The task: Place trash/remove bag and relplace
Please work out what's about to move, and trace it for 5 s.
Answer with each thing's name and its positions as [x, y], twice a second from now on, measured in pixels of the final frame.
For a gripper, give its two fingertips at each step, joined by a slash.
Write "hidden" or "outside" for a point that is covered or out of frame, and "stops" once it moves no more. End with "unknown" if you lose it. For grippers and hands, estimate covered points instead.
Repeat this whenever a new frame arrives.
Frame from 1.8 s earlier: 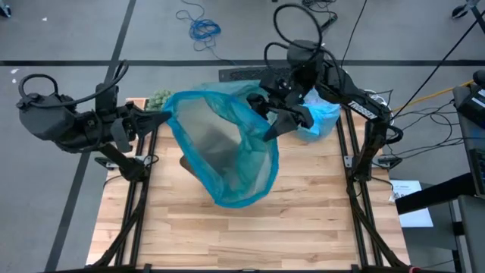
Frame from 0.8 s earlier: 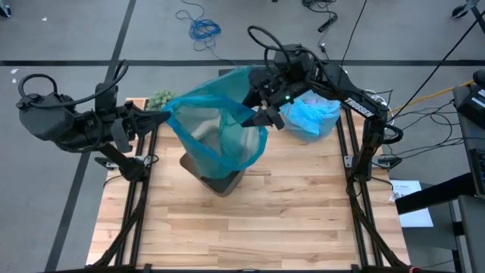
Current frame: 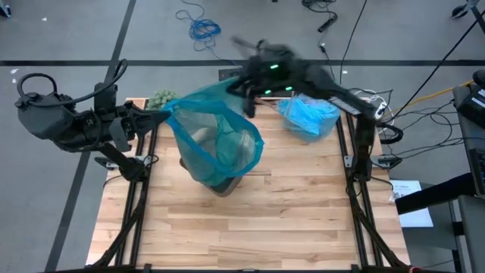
translucent teal trash bag: [216, 133] [213, 143] [211, 143] [208, 149] [205, 155] [205, 158] [206, 161] [205, 166] [209, 167] [215, 165] [213, 165]
robot's left gripper: [171, 113]/[171, 113] [169, 109]/[169, 109] [168, 108]/[168, 108] [168, 108]/[168, 108] [170, 110]/[170, 110] [172, 113]/[172, 113] [172, 113]/[172, 113] [175, 115]/[175, 115] [182, 120]/[182, 120] [186, 128]/[186, 128] [187, 138]/[187, 138]
robot's right gripper: [227, 89]/[227, 89] [221, 140]/[221, 140] [228, 111]/[228, 111] [214, 131]/[214, 131] [223, 151]/[223, 151] [227, 146]/[227, 146] [217, 108]/[217, 108] [222, 156]/[222, 156] [221, 157]/[221, 157] [219, 141]/[219, 141] [227, 116]/[227, 116]

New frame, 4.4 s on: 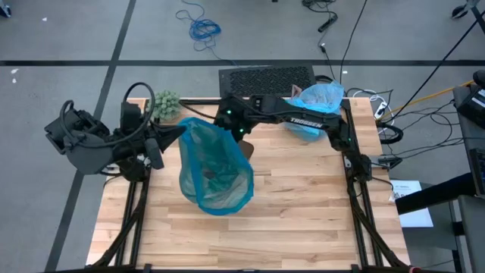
translucent teal trash bag: [215, 165] [213, 165] [211, 164] [210, 159] [209, 153] [212, 147] [218, 142] [218, 142] [216, 141] stops
robot's left gripper: [186, 128]/[186, 128] [185, 135]/[185, 135] [191, 135]/[191, 135] [190, 114]/[190, 114] [185, 102]/[185, 102] [183, 102]/[183, 102] [190, 112]/[190, 112] [190, 114]/[190, 114] [189, 113]/[189, 113] [182, 100]/[182, 100] [180, 99]/[180, 99]
robot's right gripper: [219, 144]/[219, 144] [224, 122]/[224, 122] [237, 113]/[237, 113] [211, 139]/[211, 139] [200, 158]/[200, 158] [217, 147]/[217, 147] [217, 139]/[217, 139] [214, 129]/[214, 129] [220, 114]/[220, 114] [211, 167]/[211, 167] [205, 156]/[205, 156]

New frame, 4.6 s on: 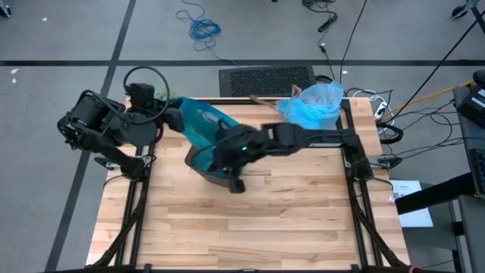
translucent teal trash bag: [213, 140] [214, 143] [215, 145] [216, 146] [221, 152] [221, 157] [224, 156] [227, 155] stops
small dark grey trash bin: [217, 155] [218, 159] [219, 163] stops
robot's left gripper: [182, 100]/[182, 100] [178, 98]/[178, 98] [179, 97]/[179, 97] [179, 97]/[179, 97] [188, 117]/[188, 117] [189, 134]/[189, 134] [194, 146]/[194, 146] [198, 159]/[198, 159] [200, 149]/[200, 149] [198, 143]/[198, 143] [193, 144]/[193, 144]
robot's right gripper: [208, 170]/[208, 170] [209, 151]/[209, 151] [214, 168]/[214, 168] [216, 168]/[216, 167] [249, 141]/[253, 131] [243, 147]/[246, 139] [256, 137]/[256, 137] [262, 146]/[262, 146] [257, 151]/[257, 151] [261, 151]/[261, 151] [262, 148]/[262, 148]

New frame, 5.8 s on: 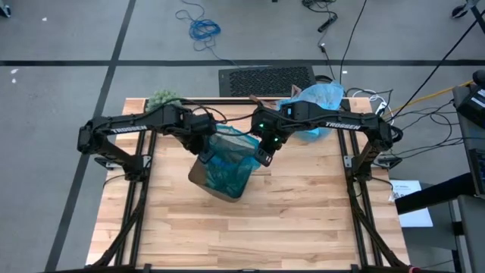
robot's left gripper: [201, 149]/[201, 149] [202, 151]/[204, 154] [198, 147]/[202, 155] [195, 147]/[197, 156] [197, 148]/[197, 149] [211, 145]/[214, 152] [212, 134]/[216, 143] [210, 119]/[213, 128] [215, 133]/[215, 133] [206, 127]/[206, 127] [218, 133]/[218, 133]
robot's right gripper: [260, 154]/[260, 154] [257, 155]/[259, 153] [256, 154]/[259, 148] [253, 148]/[255, 141] [253, 146]/[254, 137] [253, 143]/[254, 135] [253, 143]/[254, 135] [249, 141]/[249, 133] [233, 145]/[233, 144] [233, 134]/[233, 134] [232, 137]/[232, 137]

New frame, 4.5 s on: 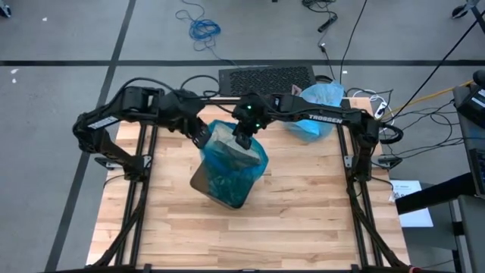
translucent teal trash bag: [232, 161] [232, 161] [232, 161] [233, 163] [237, 167] [241, 170] [242, 171] [241, 164] [251, 157] [267, 160] [270, 161]
small dark grey trash bin: [224, 174] [224, 174] [224, 174] [224, 174] [228, 176] [234, 179] [236, 179] [240, 173] [258, 168] [278, 171] [280, 172]
robot's left gripper: [206, 127]/[206, 127] [218, 133]/[218, 133] [198, 130]/[198, 130] [204, 149]/[204, 149] [211, 156]/[211, 156] [221, 157]/[221, 157] [219, 161]/[219, 161] [217, 170]/[217, 170] [217, 171]/[217, 171] [217, 170]/[217, 170] [220, 171]/[220, 171]
robot's right gripper: [233, 134]/[233, 134] [232, 137]/[232, 137] [236, 136]/[236, 136] [247, 133]/[247, 133] [274, 147]/[274, 147] [273, 195]/[273, 195] [265, 212]/[265, 212] [266, 177]/[266, 177] [272, 152]/[272, 152] [271, 161]/[271, 160] [272, 173]/[273, 163]

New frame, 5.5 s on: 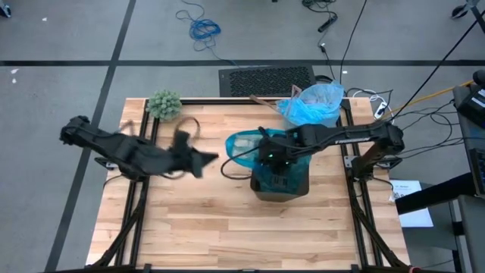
translucent teal trash bag: [270, 161] [272, 160] [275, 162] [274, 163] [274, 167] stops
robot's left gripper: [221, 159]/[221, 159] [241, 139]/[241, 139] [263, 159]/[263, 159] [259, 175]/[259, 175] [253, 187]/[253, 187] [250, 180]/[250, 180] [257, 190]/[257, 190] [247, 203]/[247, 203] [254, 176]/[254, 176] [241, 195]/[241, 195] [244, 188]/[244, 188]
robot's right gripper: [269, 169]/[269, 169] [267, 183]/[267, 183] [269, 192]/[269, 192] [274, 195]/[274, 195] [278, 205]/[278, 205] [274, 213]/[274, 213] [272, 213]/[272, 213] [273, 214]/[273, 214] [272, 215]/[272, 215] [272, 215]/[272, 215] [272, 219]/[272, 210]

